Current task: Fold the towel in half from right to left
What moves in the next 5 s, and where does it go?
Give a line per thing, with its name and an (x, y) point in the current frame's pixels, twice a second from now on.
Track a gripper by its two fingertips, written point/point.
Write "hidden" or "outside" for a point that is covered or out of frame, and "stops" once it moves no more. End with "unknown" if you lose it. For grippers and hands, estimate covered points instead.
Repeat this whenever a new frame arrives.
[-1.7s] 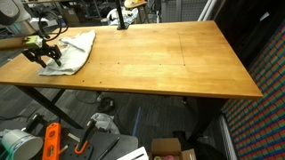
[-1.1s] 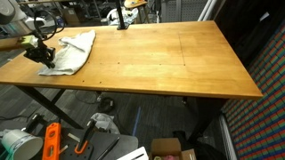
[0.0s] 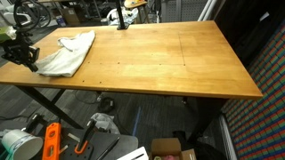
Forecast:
gripper: (37, 70)/(36, 70) (29, 72)/(26, 73) (31, 47)/(15, 48) (34, 24)/(17, 28) (34, 28)/(20, 32) (35, 30)/(24, 38) (31, 26)/(19, 35) (44, 31)/(32, 35) (53, 37)/(41, 40) (52, 41)/(41, 42) (58, 43)/(47, 44)

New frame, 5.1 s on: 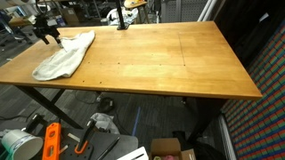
gripper: (59, 43)/(49, 44) (65, 41)/(56, 41) (68, 42)/(61, 43) (69, 42)/(67, 42) (70, 38)/(69, 38) (70, 28)/(69, 28) (73, 32)/(73, 31) (75, 32)/(72, 31) (79, 34)/(74, 33) (78, 28)/(73, 26) (78, 32)/(75, 33)

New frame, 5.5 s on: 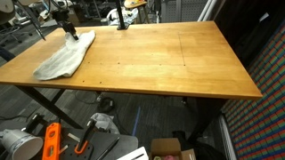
gripper: (78, 39)/(75, 40) (80, 39)/(79, 39) (84, 36)/(83, 36) (82, 36)/(82, 36) (82, 36)/(82, 36) (82, 37)/(82, 37) (82, 37)/(82, 37) (83, 35)/(83, 35) (82, 32)/(82, 32) (82, 32)/(82, 31) (85, 32)/(89, 29)

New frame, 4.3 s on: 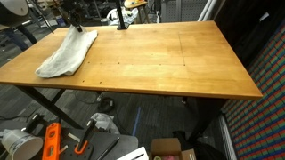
gripper: (81, 31)/(82, 31) (83, 33)/(86, 30) (88, 32)/(93, 28) (87, 36)/(91, 32) (91, 40)/(95, 37) (95, 41)/(100, 37) (95, 40)/(101, 36) (91, 35)/(96, 31) (89, 36)/(93, 32) (92, 36)/(94, 34) (94, 35)/(95, 34)

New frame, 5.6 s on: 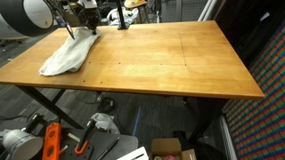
gripper: (96, 35)/(96, 34) (96, 35)/(96, 34) (99, 35)/(100, 34) (109, 35)/(114, 31) (106, 35)/(111, 29) (98, 34)/(102, 28) (91, 31)/(93, 26) (85, 35)/(86, 30) (83, 38)/(84, 35) (87, 32)/(87, 27) (81, 31)/(82, 26)

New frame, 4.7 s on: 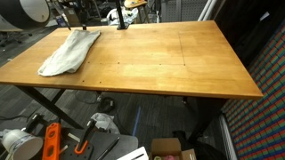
gripper: (85, 30)/(86, 25) (79, 33)/(80, 28) (82, 38)/(83, 35) (81, 41)/(83, 39) (84, 40)/(87, 38) (87, 39)/(91, 36) (88, 39)/(93, 36) (88, 39)/(94, 36) (88, 38)/(95, 34) (90, 37)/(96, 33) (92, 37)/(99, 33)

